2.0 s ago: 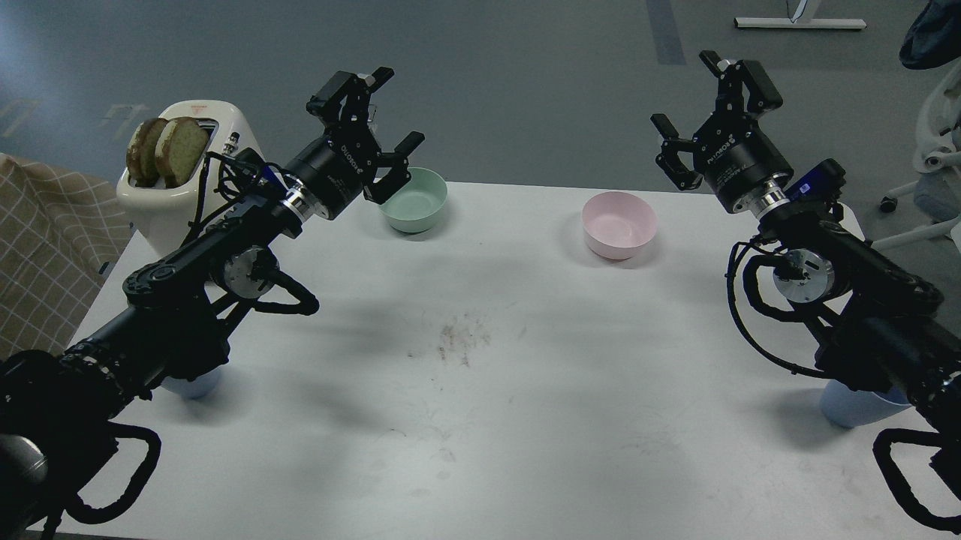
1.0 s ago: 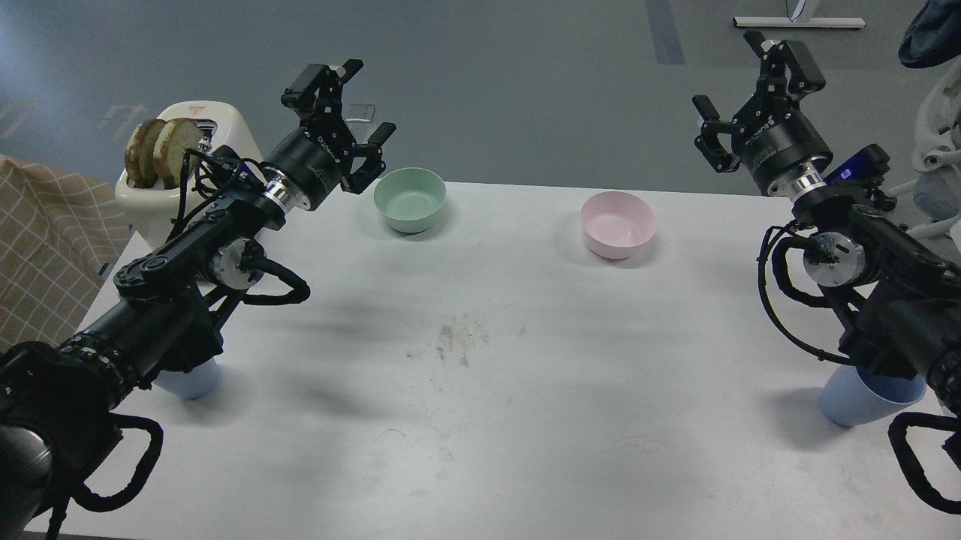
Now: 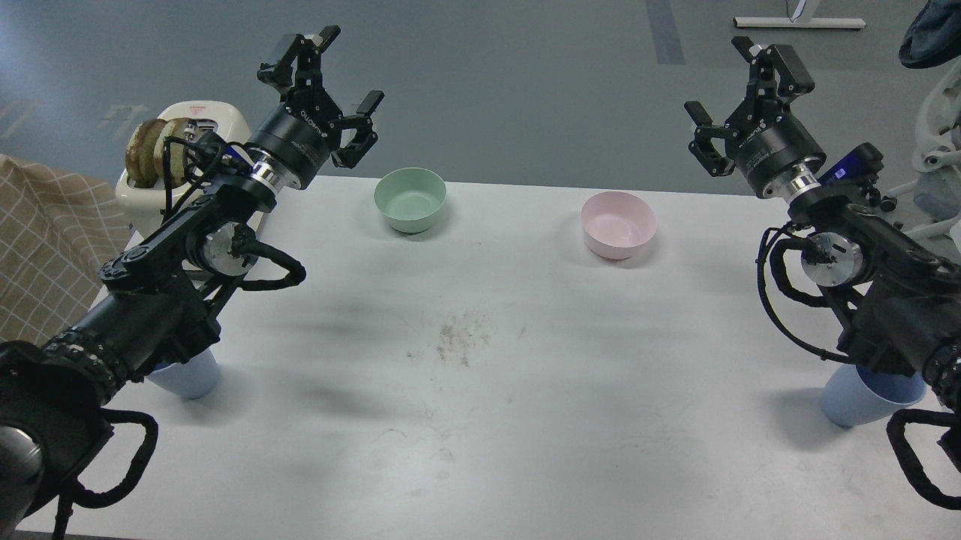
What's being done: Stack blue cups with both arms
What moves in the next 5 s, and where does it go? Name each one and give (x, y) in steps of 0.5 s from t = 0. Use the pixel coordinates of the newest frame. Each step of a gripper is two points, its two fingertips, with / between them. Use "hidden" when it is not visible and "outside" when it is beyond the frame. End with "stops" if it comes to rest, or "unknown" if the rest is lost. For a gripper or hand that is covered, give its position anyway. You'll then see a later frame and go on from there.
robot's left gripper: (339, 29)/(381, 89) (335, 18)/(378, 79) (331, 10)/(376, 72) (331, 8)/(374, 71) outside/(328, 37) (232, 57)/(198, 66) (201, 190)/(155, 180) (164, 261)/(114, 256) (141, 301)/(89, 297) (156, 328)/(106, 325) (158, 342)/(129, 341)
robot's right gripper: (742, 39)/(694, 99) (742, 39)/(694, 99) (738, 39)/(691, 98) (739, 40)/(692, 99) (748, 41)/(702, 102) (750, 49)/(705, 110) (744, 52)/(698, 113) (738, 59)/(693, 120) (738, 67)/(693, 127) (744, 69)/(699, 129) (745, 77)/(700, 136)

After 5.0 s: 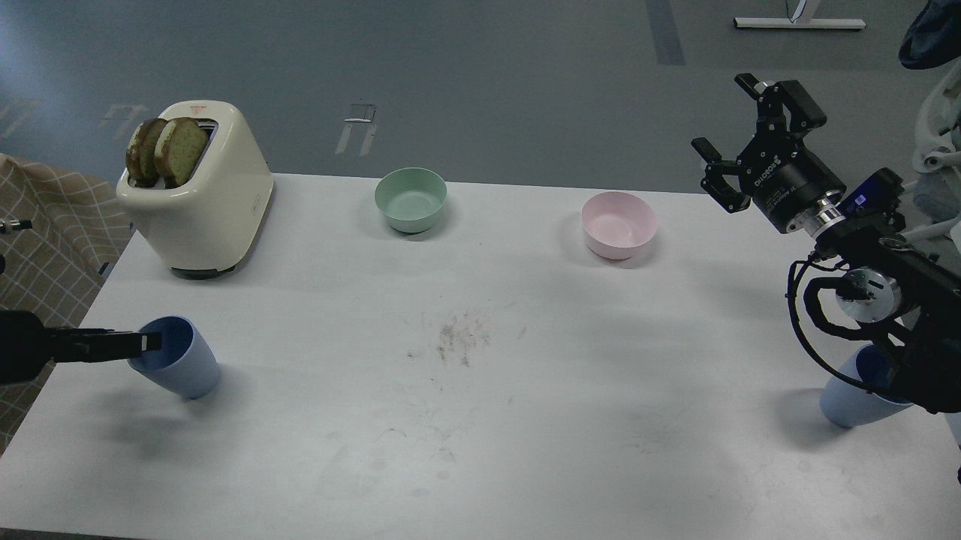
blue cup: (174, 357) (170, 361) (192, 308) (314, 236) (447, 270) (543, 307) (565, 337) (555, 356) (557, 364) stops
robot's left gripper: (158, 342)/(129, 340) (146, 352)/(146, 352) (163, 308)/(163, 308) (272, 221)/(272, 221) (437, 247)/(437, 247) (541, 279)/(541, 279) (572, 317)/(572, 317) (551, 337)/(551, 335) (555, 355)/(547, 327) (571, 321)/(547, 268) (552, 31)/(507, 45)
robot's right gripper: (745, 77)/(700, 136) (741, 79)/(697, 138) (742, 62)/(698, 123) outside/(673, 20) outside outside outside outside outside outside outside/(755, 8)

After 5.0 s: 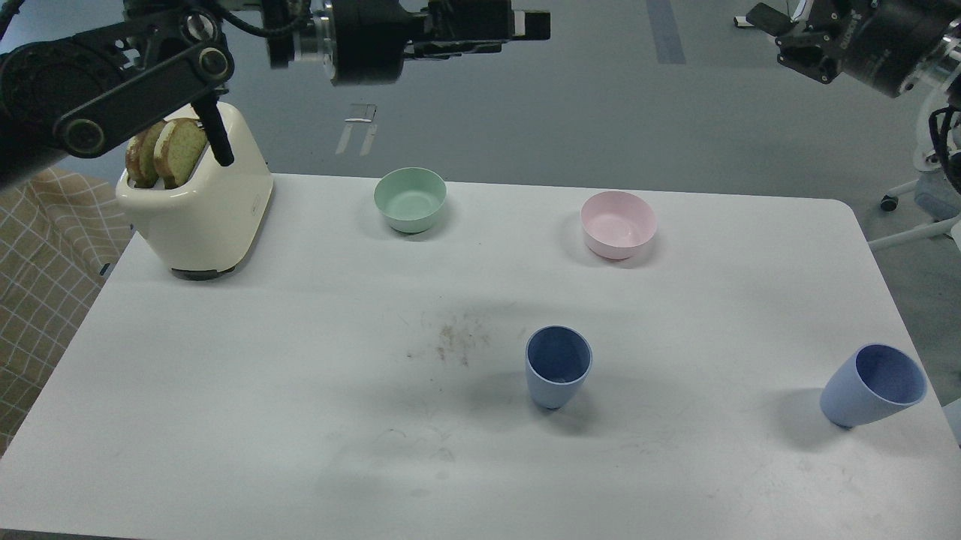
blue cup: (872, 386) (872, 386) (872, 386) (872, 386) (872, 386) (872, 386) (872, 386) (869, 385) (862, 369) (864, 292) (763, 204)
robot's left gripper: (547, 25)/(503, 41) outside outside/(390, 8) outside/(409, 19) outside/(438, 35) outside/(463, 41) outside/(466, 48) outside/(461, 49) outside/(464, 50) outside/(473, 56) outside/(463, 54)
robot's right gripper: outside/(757, 11) (904, 79)/(926, 122) outside outside outside (948, 361)/outside (871, 364)/(925, 371) (863, 386)/(878, 388) (883, 383)/(883, 383) (906, 307)/(906, 307) (770, 197)/(770, 197)

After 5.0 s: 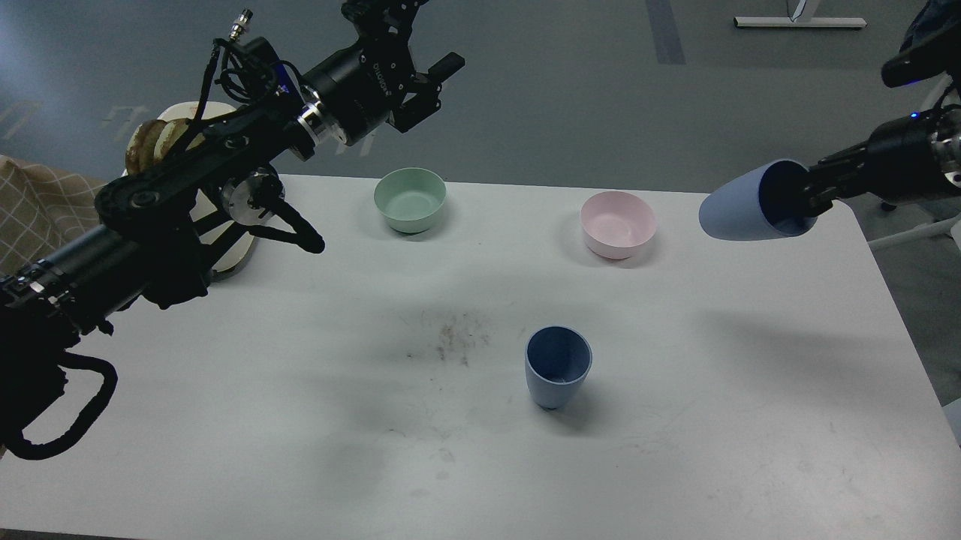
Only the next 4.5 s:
blue cup: (758, 201) (623, 243) (607, 307) (591, 321) (584, 328) (582, 336) (567, 340) stops
robot's left gripper: outside/(463, 54) outside/(458, 53) outside/(456, 52) outside/(452, 50) outside/(446, 48) outside/(444, 48) outside/(444, 48) outside/(445, 51) outside/(441, 52) (400, 5)/(417, 73)
robot's right gripper: (765, 196)/(765, 196) (632, 229)/(632, 229) (612, 296)/(612, 296) (589, 312)/(590, 311) (587, 321)/(591, 314) (581, 332)/(594, 311) (578, 336)/(596, 308) (575, 188)/(607, 160) outside outside/(822, 14)

